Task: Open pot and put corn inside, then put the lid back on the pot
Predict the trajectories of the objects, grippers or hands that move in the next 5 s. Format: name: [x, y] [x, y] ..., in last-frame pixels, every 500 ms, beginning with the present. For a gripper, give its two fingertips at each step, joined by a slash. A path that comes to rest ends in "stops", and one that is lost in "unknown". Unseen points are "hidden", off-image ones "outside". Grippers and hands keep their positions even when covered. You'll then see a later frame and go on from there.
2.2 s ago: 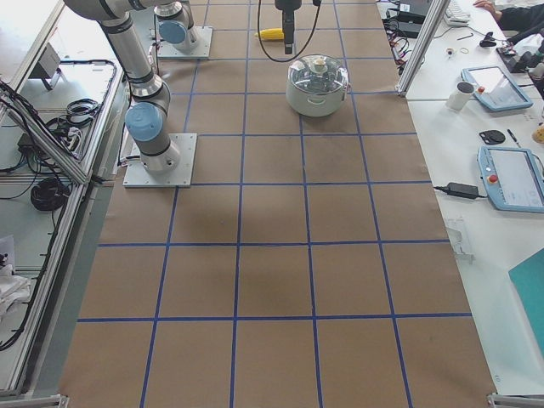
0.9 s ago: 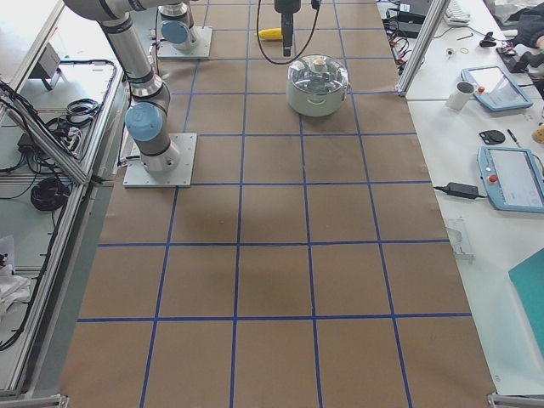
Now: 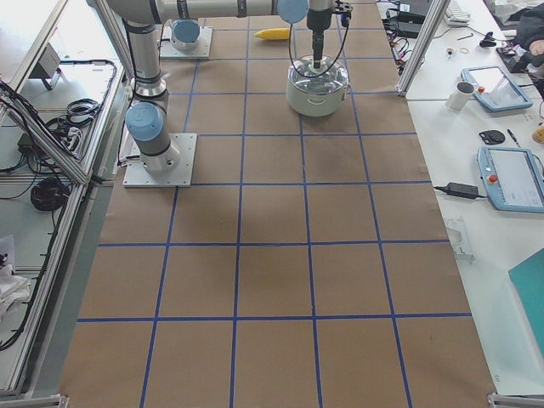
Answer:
glass pot lid: [318, 72] [318, 72] [318, 72] [318, 72] [315, 71] [305, 68] [295, 65] [292, 70] [289, 74] stops
yellow corn cob: [273, 34] [273, 34] [273, 34] [273, 34] [275, 31] [281, 21] [288, 14] [302, 30] [315, 47] [324, 59] [324, 66]
left gripper: [317, 68]/[316, 60] [317, 69]/[316, 62] [316, 71]/[315, 63] [317, 70]/[316, 64] [315, 67]/[315, 63] [308, 63]/[307, 59] [301, 60]/[301, 56] [298, 64]/[298, 60] [296, 69]/[296, 65] stops
right gripper: outside outside [277, 38]/[277, 31] [276, 38]/[276, 32] [278, 35]/[278, 29] [284, 24]/[284, 18] [291, 17]/[291, 11] [303, 34]/[303, 28] [315, 51]/[315, 44] [324, 63]/[322, 56] [326, 68]/[324, 61]

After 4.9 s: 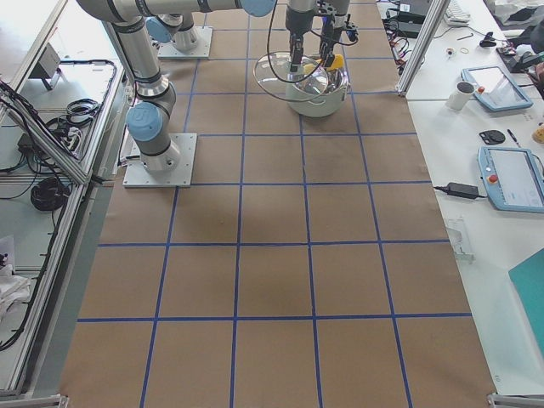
glass pot lid: [287, 76] [287, 76] [287, 76] [287, 76] [292, 77] [302, 73] [313, 67] [315, 68] stops
yellow corn cob: [325, 65] [322, 73] [320, 82] [318, 88] stops
left gripper: [294, 71]/[294, 67] [294, 71]/[294, 67] [294, 71]/[294, 67] [294, 71]/[294, 67] [299, 72]/[299, 68] [306, 69]/[306, 65] [314, 63]/[314, 59] [314, 63]/[314, 59] stops

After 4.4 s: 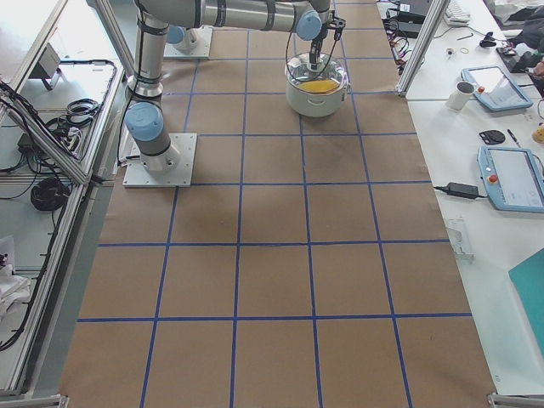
left gripper: [314, 66]/[314, 62] [314, 67]/[314, 63] [314, 68]/[314, 63] [315, 68]/[315, 64] [316, 69]/[316, 64] [316, 69]/[316, 65] [315, 70]/[315, 65] [316, 71]/[316, 65] [316, 72]/[316, 65] [309, 66]/[309, 59] [298, 56]/[298, 49]

